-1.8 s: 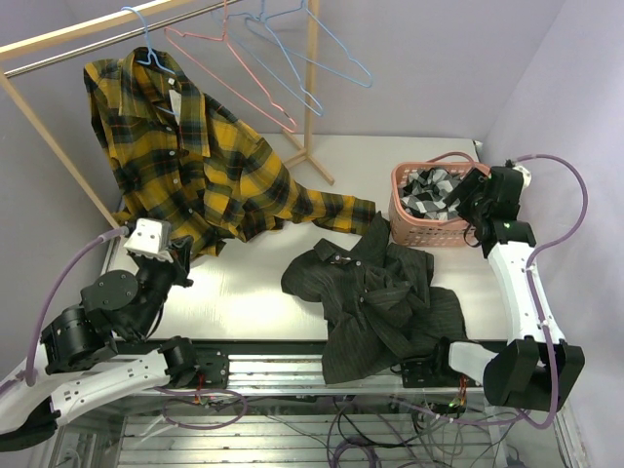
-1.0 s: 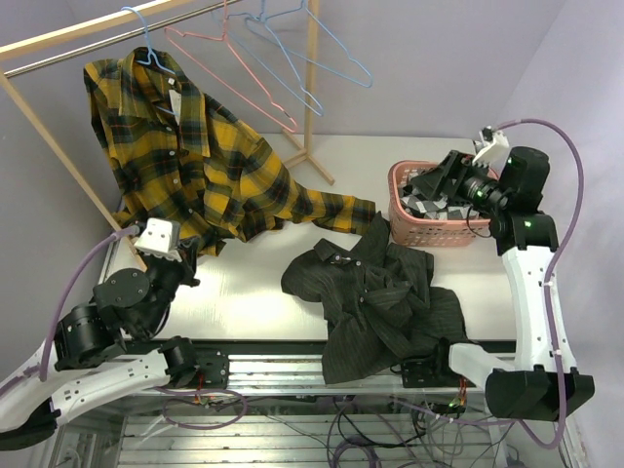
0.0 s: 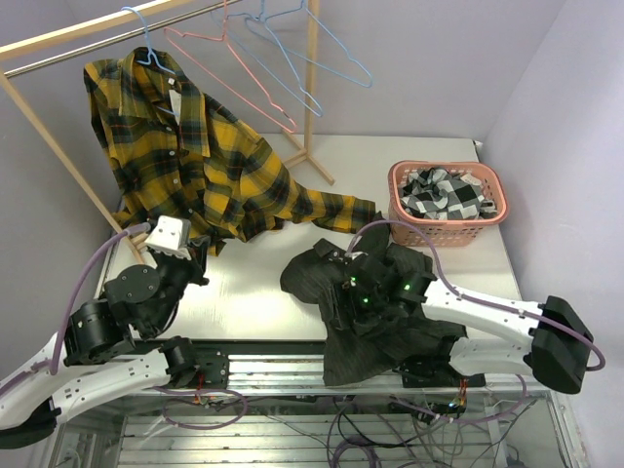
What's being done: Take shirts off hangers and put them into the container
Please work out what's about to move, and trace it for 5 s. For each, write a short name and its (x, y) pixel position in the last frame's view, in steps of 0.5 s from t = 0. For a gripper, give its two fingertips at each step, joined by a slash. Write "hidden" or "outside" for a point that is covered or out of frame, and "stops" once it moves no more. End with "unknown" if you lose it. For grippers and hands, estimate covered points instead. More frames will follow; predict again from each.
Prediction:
dark pinstriped shirt: (375, 297) (368, 296) (371, 262) (389, 218) (439, 180) (472, 120) (471, 109) (479, 105) (484, 99) (481, 89) (475, 82)
robot's left gripper: (209, 237)/(209, 237) (202, 239)/(202, 239) (198, 240)/(198, 240) (189, 241)/(189, 241) (184, 236)/(184, 236) (203, 229)/(203, 229) (219, 230)/(219, 230) (228, 232)/(228, 232) (242, 235)/(242, 235) (241, 239)/(241, 239) (244, 243)/(244, 243)
robot's right gripper: (334, 324)/(360, 316) (331, 313)/(352, 309) (366, 254)/(367, 255) (403, 189)/(404, 189) (501, 131)/(502, 132) (524, 17)/(526, 18) outside (544, 8)/(546, 9) outside outside outside

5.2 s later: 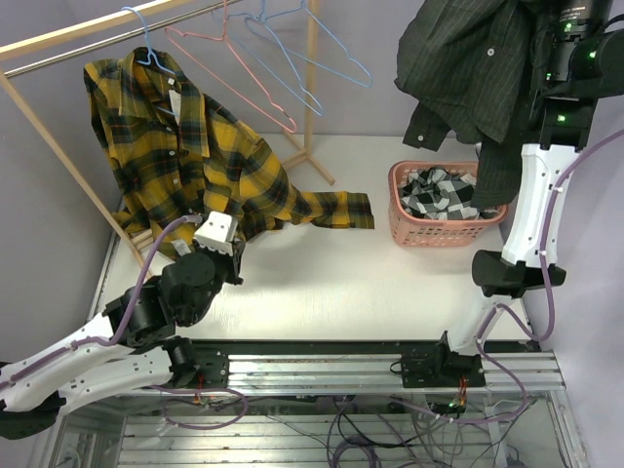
dark pinstriped shirt: (471, 80) (465, 84) (486, 99) (504, 116) (474, 143) (461, 164) (448, 185) (443, 188) (442, 185) (445, 187) (449, 192)
robot's left gripper: (244, 243)/(244, 243) (243, 242)/(243, 242) (252, 246)/(252, 246) (258, 248)/(258, 248) (256, 250)/(256, 250) (258, 251)/(258, 251) (240, 236)/(240, 236) (209, 242)/(209, 242) (218, 244)/(218, 244) (214, 243)/(221, 246) (212, 244)/(219, 246)
robot's right gripper: outside outside outside outside (539, 62)/(541, 63) (490, 119)/(491, 120) (448, 186)/(449, 186) (427, 200)/(428, 201) (421, 205)/(424, 206) (417, 193)/(440, 203) (444, 163)/(466, 173)

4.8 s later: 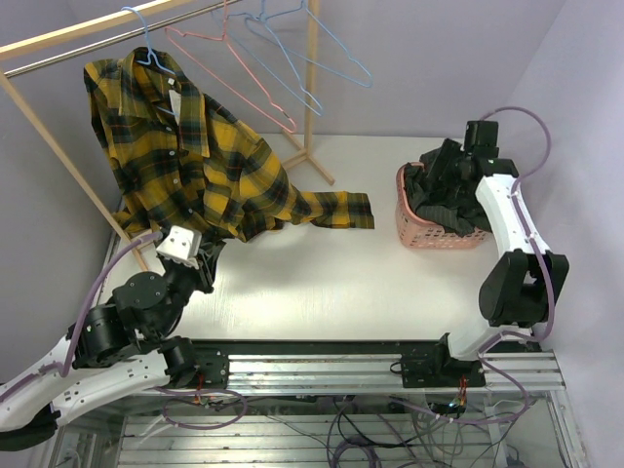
robot's right gripper: (432, 178)/(456, 188) (475, 159)/(490, 168) (449, 195)/(461, 202) (440, 200)/(453, 207) (439, 194)/(453, 201) (457, 140)/(473, 149) (389, 96)/(390, 96) (281, 92)/(290, 78) (241, 134)/(253, 117) (231, 136)/(238, 122) (229, 129)/(230, 128)

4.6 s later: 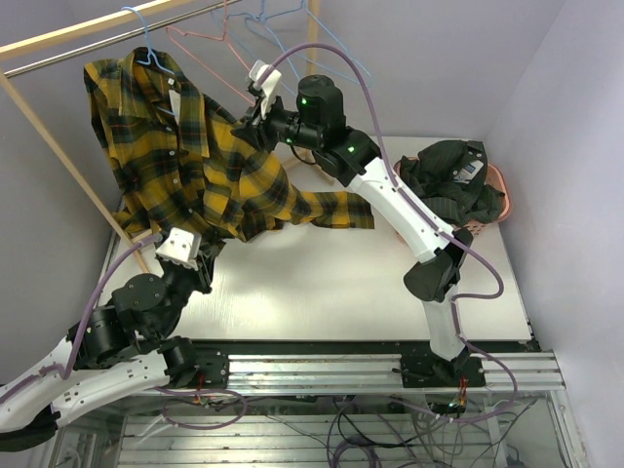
yellow plaid shirt: (195, 164) (195, 165) (195, 167) (192, 171) (184, 176) (182, 176) (180, 177) (180, 176) (198, 161) (203, 158) (222, 163)
blue wire hanger: (164, 88) (160, 90) (155, 93) (150, 98) (141, 98) (140, 98) (136, 99) (135, 99) (161, 78) (167, 72) (191, 79)
robot's right gripper: (230, 133)/(234, 126) (228, 130)/(228, 129) (226, 122)/(226, 121) (223, 114)/(223, 113) (218, 155)/(226, 142) (207, 146)/(215, 130) (198, 153)/(201, 146) (202, 140)/(203, 139) (218, 107)/(219, 106) (224, 103)/(225, 102) (247, 96)/(248, 95)

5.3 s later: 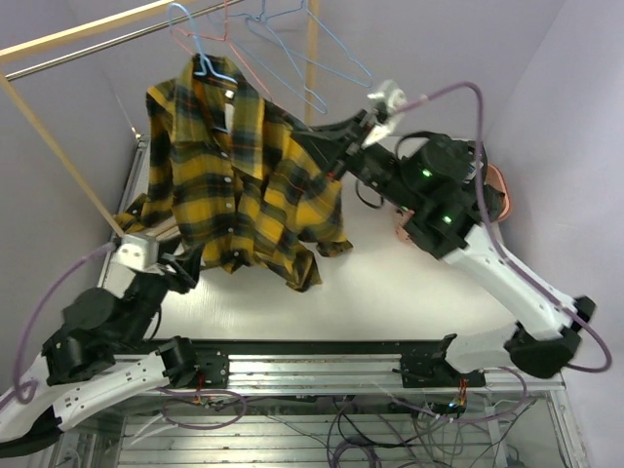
yellow plaid shirt: (244, 178) (300, 238) (307, 253) (307, 260) (304, 263) (287, 236) (286, 230) (280, 227) (274, 223) stops
blue wire hanger: (220, 100) (284, 176) (297, 203) (293, 213) (283, 216) (236, 184) (249, 167) (246, 162) (241, 158) (237, 154) (235, 160)
robot's left gripper: (183, 235)/(204, 241) (202, 191)/(230, 205) (215, 185)/(246, 204) (242, 190)/(257, 201) (240, 202)/(240, 202) (184, 192)/(184, 192) (192, 184)/(192, 184) (183, 181)/(183, 181) (185, 182)/(185, 182) (186, 183)/(186, 183) (183, 188)/(183, 188)
robot's right gripper: (293, 130)/(294, 129) (368, 198)/(368, 197) (387, 228)/(387, 228) (386, 237)/(386, 236) (373, 233)/(373, 232) (366, 223)/(388, 205) (341, 210)/(362, 192) (301, 224)/(318, 205) (278, 207)/(295, 188) (267, 200)/(279, 187) (292, 186)/(293, 185)

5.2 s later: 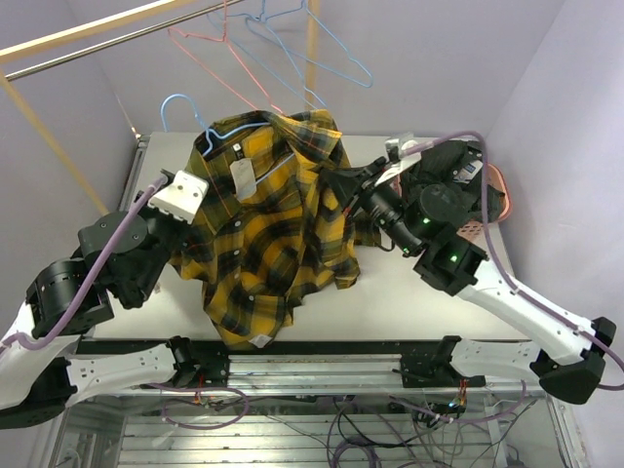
yellow plaid shirt: (271, 224) (276, 234) (276, 238) (272, 258) (268, 278) (274, 283) (275, 283) (266, 282) (262, 283) stops
blue wire hanger: (234, 164) (249, 203) (248, 218) (258, 228) (268, 239) (291, 255) (295, 260) (313, 247) (317, 211) (302, 164) (211, 97)
robot's left gripper: (183, 195)/(183, 195) (193, 226)/(193, 226) (189, 238)/(189, 238) (188, 241)/(188, 241) (204, 250)/(204, 250) (233, 262)/(233, 262) (234, 261)/(234, 261) (229, 243)/(241, 260) (216, 240)/(220, 243) (201, 240)/(201, 240) (207, 242)/(207, 242)
robot's right gripper: (324, 169)/(324, 168) (378, 134)/(379, 134) (383, 136)/(384, 136) (370, 177)/(380, 171) (375, 206)/(384, 191) (338, 254)/(343, 238) (340, 257)/(341, 256) (353, 249)/(353, 248) (385, 240)/(385, 239) (339, 180)/(340, 179) (246, 122)/(247, 122)

